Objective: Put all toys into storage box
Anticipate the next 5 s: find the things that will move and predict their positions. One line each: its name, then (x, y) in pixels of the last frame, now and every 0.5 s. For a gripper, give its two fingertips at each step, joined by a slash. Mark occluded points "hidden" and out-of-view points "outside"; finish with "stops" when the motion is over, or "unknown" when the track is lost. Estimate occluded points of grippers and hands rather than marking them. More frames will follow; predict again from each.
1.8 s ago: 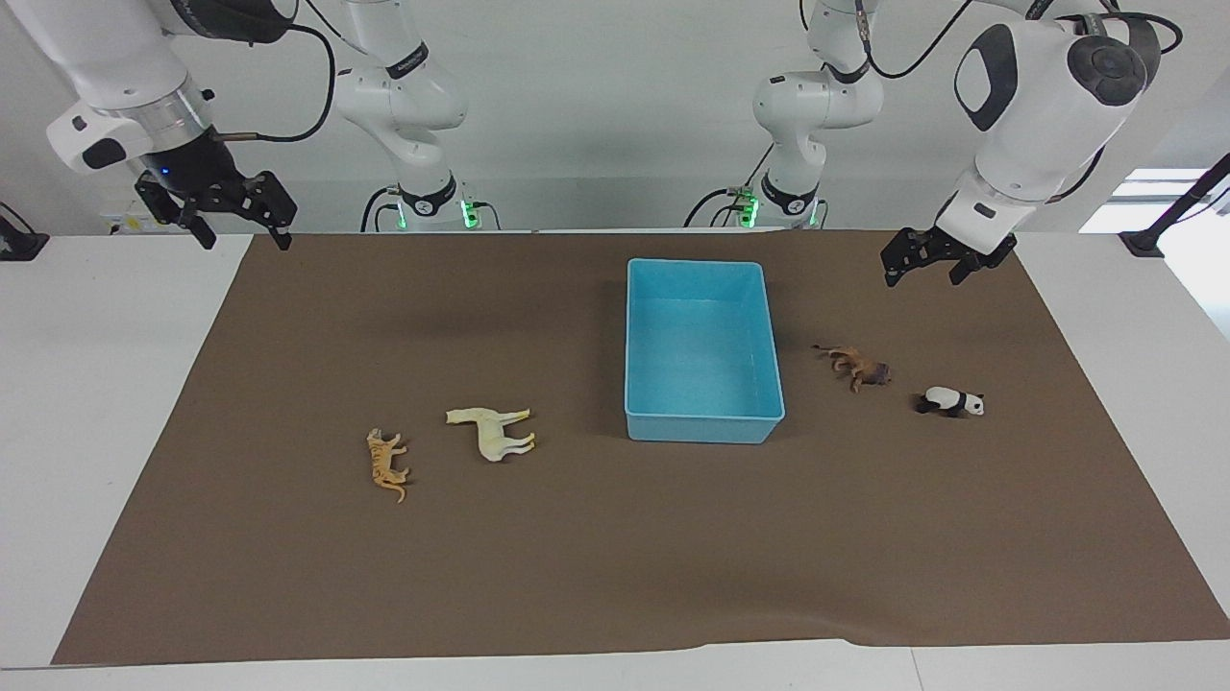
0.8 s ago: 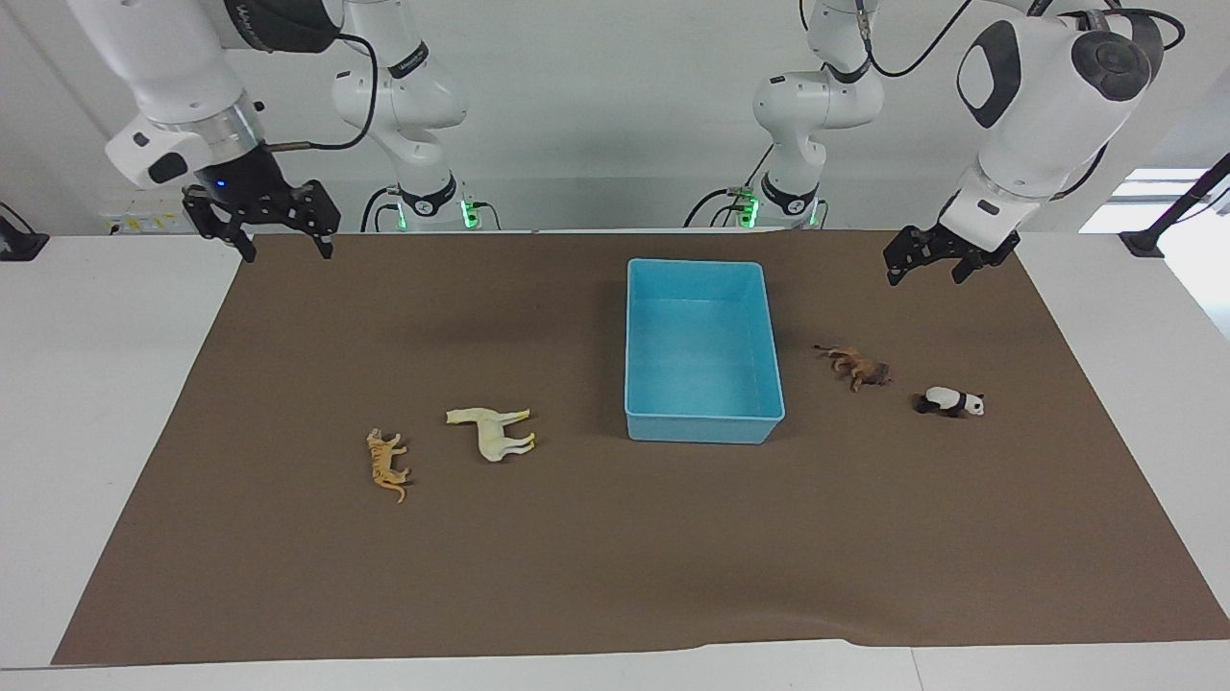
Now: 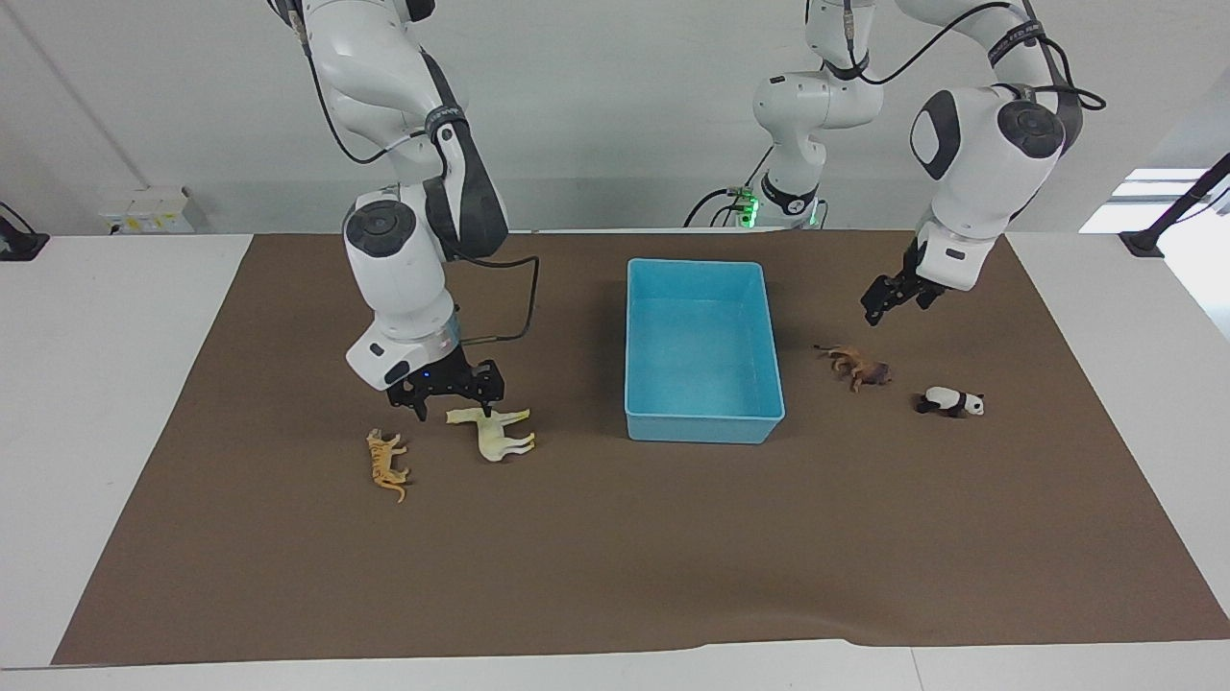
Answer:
cream toy horse: (492, 432) (492, 432) (493, 433) (494, 438) (484, 422) (476, 395) (474, 381) (507, 375) (613, 368) (701, 384) (706, 396)
brown toy lion: (857, 367) (857, 367) (857, 368) (857, 367) (866, 363) (818, 344) (741, 345) (698, 365) stops
robot's left gripper: (873, 322)/(920, 306) (878, 376)/(907, 350) (887, 396)/(892, 360) (875, 392)/(877, 356) (878, 388)/(878, 372) (869, 375)/(871, 356) (736, 365)/(747, 350) (797, 353)/(821, 320) (935, 382)/(936, 344) (950, 404)/(948, 367) (946, 418)/(943, 380)
robot's right gripper: (426, 418)/(485, 414) (468, 431)/(524, 425) (465, 438)/(519, 431) (476, 443)/(501, 439) (465, 429)/(490, 426) (460, 380)/(488, 379) (453, 378)/(482, 377) (457, 377)/(486, 376) (614, 347)/(640, 349) (694, 388)/(718, 390) (663, 370)/(718, 380)

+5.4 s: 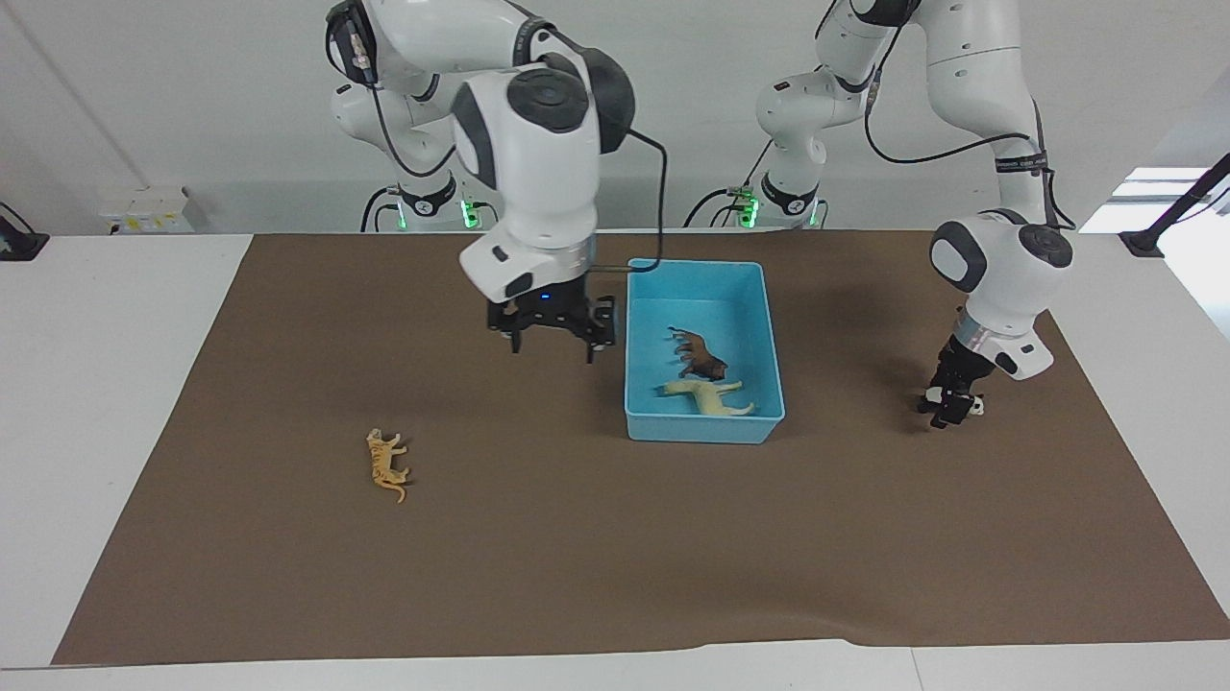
orange toy tiger: (386, 463) (386, 463) (386, 463) (386, 463) (385, 465) (393, 464) (482, 424) (637, 382) (728, 373) stops
toy panda: (951, 401) (959, 399) (908, 370) (757, 350) (699, 363) (676, 372) stops
robot's left gripper: (941, 425)/(938, 389) (945, 415)/(945, 403) (886, 383)/(886, 383) (725, 361)/(732, 354) (756, 364)/(786, 332) (864, 332)/(911, 314) (880, 320)/(935, 311) (880, 316)/(938, 311) stops
robot's right gripper: (514, 351)/(582, 360) (374, 427)/(439, 427) (333, 442)/(392, 433) (344, 464)/(402, 454) (353, 473)/(403, 464) (373, 472)/(394, 468) (445, 417)/(468, 415) (641, 369)/(663, 371) (707, 376)/(735, 378) (628, 365)/(688, 376) (386, 356)/(462, 358)

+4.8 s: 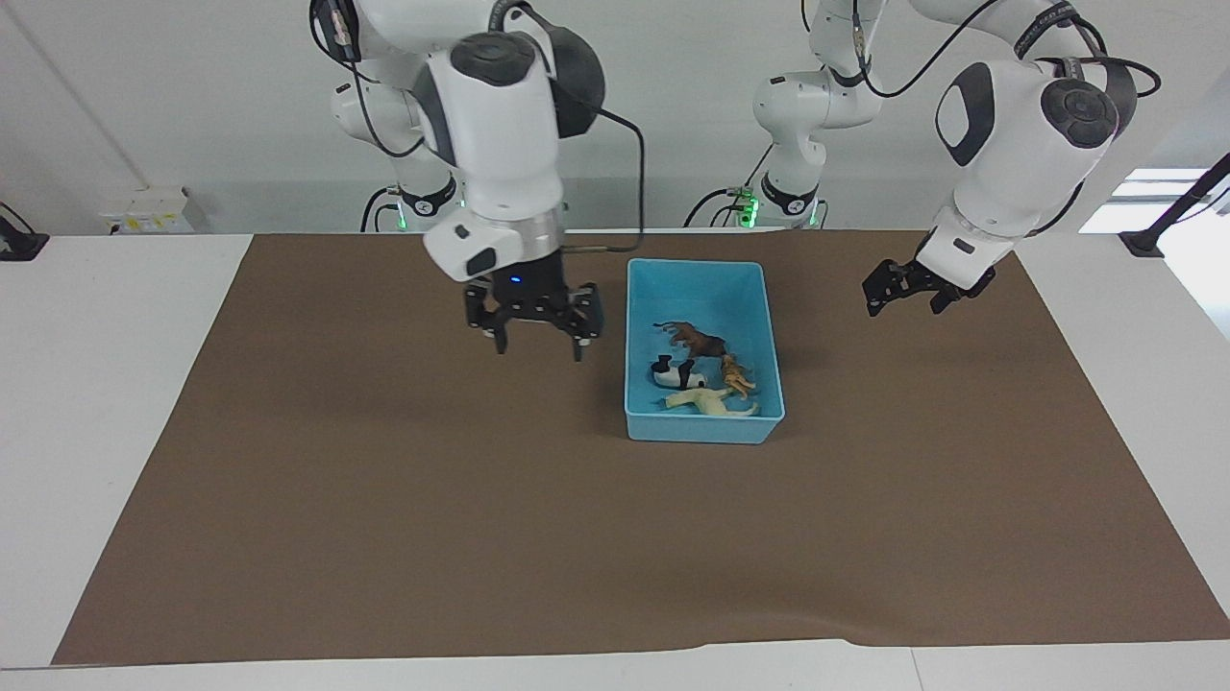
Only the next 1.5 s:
robot's right gripper: (506, 351)/(576, 358) (281, 344)/(357, 347) (212, 267)/(285, 268) (215, 256)/(284, 256)

